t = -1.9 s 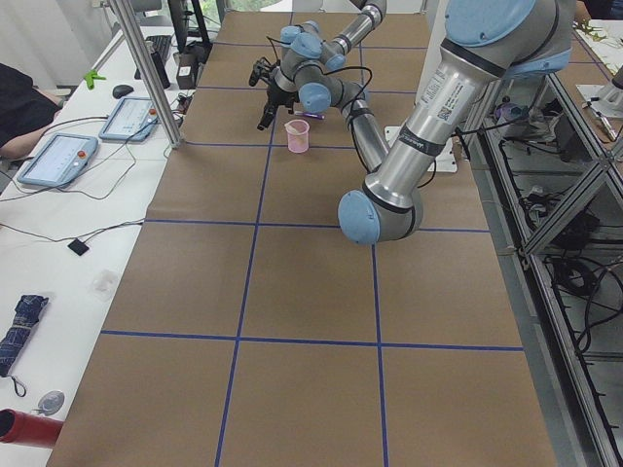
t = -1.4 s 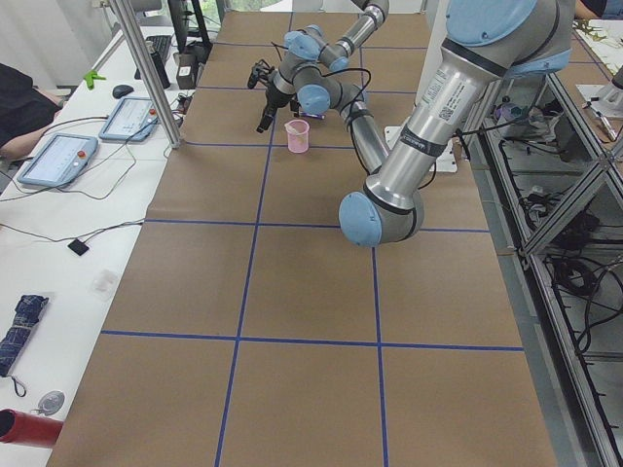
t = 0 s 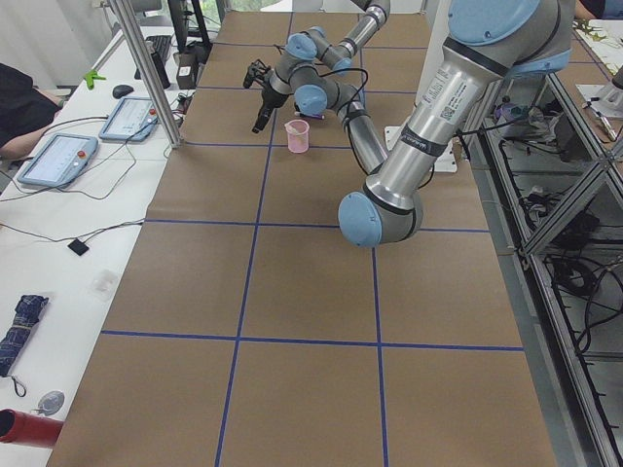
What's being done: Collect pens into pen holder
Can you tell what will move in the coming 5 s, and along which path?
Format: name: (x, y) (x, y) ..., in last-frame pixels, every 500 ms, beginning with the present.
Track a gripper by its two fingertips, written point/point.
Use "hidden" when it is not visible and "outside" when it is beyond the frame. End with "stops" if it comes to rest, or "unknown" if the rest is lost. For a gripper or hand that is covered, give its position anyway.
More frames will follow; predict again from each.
purple pen: (310, 115) (310, 115) (310, 115) (310, 115) (310, 115) hidden hidden (278, 89) (283, 98) (288, 107) (291, 115)
robot's left gripper: (254, 133)/(261, 115) (254, 133)/(261, 115) (254, 132)/(261, 115) (254, 132)/(261, 115) (254, 133)/(261, 115) (253, 133)/(260, 115) (240, 154)/(249, 135) (221, 194)/(234, 175) (214, 208)/(228, 189) (213, 213)/(227, 194) (210, 218)/(224, 198)
robot's right gripper: (302, 119)/(304, 116) (303, 120)/(305, 115) (304, 121)/(306, 116) (304, 120)/(306, 117) (304, 118)/(305, 116) (298, 106)/(299, 104) (280, 87)/(281, 86) (272, 90)/(272, 89) (281, 105)/(282, 103) (281, 111)/(281, 108) (289, 117)/(289, 114)

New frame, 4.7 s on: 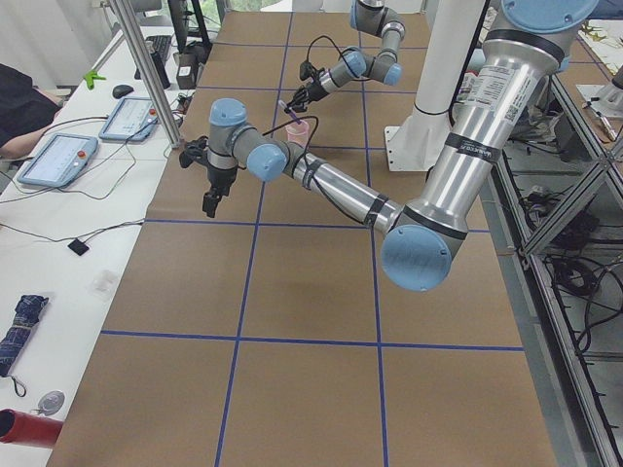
purple pen: (290, 112) (292, 118) (295, 125) (297, 131) stops
robot's left gripper: (211, 216)/(225, 197) (210, 218)/(224, 198) (208, 220)/(222, 200) (193, 238)/(212, 216) (181, 280)/(205, 255) (177, 316)/(208, 291) (193, 343)/(223, 316) (218, 361)/(239, 328) (234, 350)/(248, 315) (245, 350)/(256, 315) (254, 348)/(262, 313)
robot's right gripper: (285, 114)/(285, 111) (290, 118)/(290, 116) (291, 118)/(291, 107) (287, 95)/(286, 80) (286, 53)/(281, 39) (291, 28)/(285, 16) (291, 25)/(285, 13) (299, 23)/(295, 15) (305, 15)/(304, 8) stops

